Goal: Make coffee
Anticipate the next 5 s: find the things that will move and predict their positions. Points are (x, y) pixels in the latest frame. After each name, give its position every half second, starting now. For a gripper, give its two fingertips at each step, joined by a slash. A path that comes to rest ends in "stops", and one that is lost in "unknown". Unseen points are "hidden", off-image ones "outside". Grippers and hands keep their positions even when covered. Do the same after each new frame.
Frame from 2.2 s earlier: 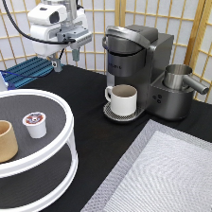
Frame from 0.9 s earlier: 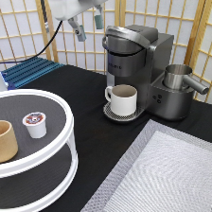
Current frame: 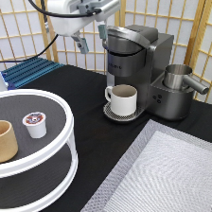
coffee machine lid with silver handle: (128, 40) (128, 39) (128, 33) (129, 27) (131, 23) (132, 20) (133, 19) stops
robot gripper: (85, 53)/(103, 38) (92, 54)/(108, 39) (96, 42)/(111, 28) (101, 30)/(116, 17) (109, 20)/(122, 9) (115, 9)/(128, 5) (118, 5)/(130, 3) outside outside (76, 51)/(102, 40) (68, 62)/(97, 54)

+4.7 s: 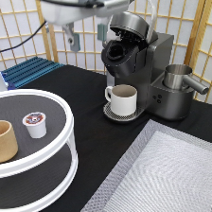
white coffee pod: (35, 125) (35, 125) (35, 125) (35, 125) (35, 125) (35, 125) (35, 125) (35, 125) (34, 123) (34, 121) (37, 114)
robot gripper: (76, 51)/(102, 40) (62, 69)/(93, 63) (49, 87)/(85, 85) (37, 97)/(73, 101) (26, 100)/(58, 112) (25, 97)/(51, 114) (19, 99)/(43, 118) (21, 107)/(43, 127) (23, 110)/(42, 127) (25, 111)/(41, 125) (29, 107)/(42, 118)

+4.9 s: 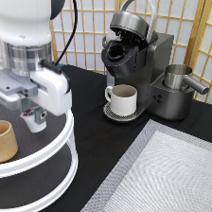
white coffee pod: (34, 119) (48, 91) (70, 69) (91, 48) (106, 34) (108, 33) (109, 36) (110, 40) (111, 45) (112, 50) (114, 49)
robot gripper: (26, 112)/(39, 123) (37, 87)/(54, 95) (58, 66)/(77, 71) (78, 46)/(98, 48) (93, 33)/(111, 34) (95, 33)/(113, 34) (96, 37)/(113, 38) (99, 40)/(115, 42) (100, 46)/(116, 49) (102, 51)/(118, 55) (104, 49)/(120, 54)

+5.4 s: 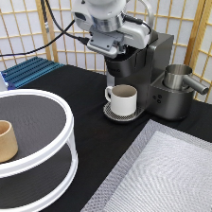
coffee machine lid with silver handle: (131, 22) (131, 21) (132, 21) (132, 21) (132, 21) (132, 21) (132, 21) (132, 21) (130, 24) (129, 30) (128, 35)
robot gripper: (107, 48)/(121, 53) (107, 46)/(121, 54) (107, 44)/(122, 54) (105, 41)/(124, 54) (93, 33)/(113, 49) (96, 15)/(116, 30) (111, 2)/(134, 10) (117, 8)/(142, 11) (114, 17)/(139, 22) (111, 27)/(136, 33) (108, 31)/(135, 39)

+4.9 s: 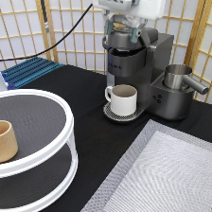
coffee machine lid with silver handle: (128, 35) (128, 35) (128, 36) (128, 36) (128, 36) (127, 38) (127, 41) (127, 42) stops
robot gripper: (108, 34)/(134, 42) (110, 25)/(137, 31) (112, 12)/(141, 16) (111, 8)/(140, 11) (108, 17)/(135, 21) (105, 31)/(131, 36) (103, 47)/(128, 55) (103, 53)/(128, 60) (103, 55)/(128, 63) (102, 59)/(127, 67) (102, 65)/(127, 72)

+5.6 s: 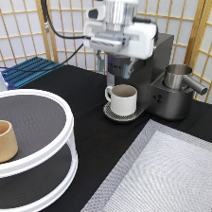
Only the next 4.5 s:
robot gripper: (101, 71)/(126, 78) (100, 45)/(130, 46) (104, 33)/(137, 29) (105, 33)/(134, 27) (106, 36)/(127, 28) (107, 39)/(121, 29) (106, 37)/(118, 27) (111, 34)/(124, 24) (112, 41)/(125, 30) (113, 43)/(125, 32)

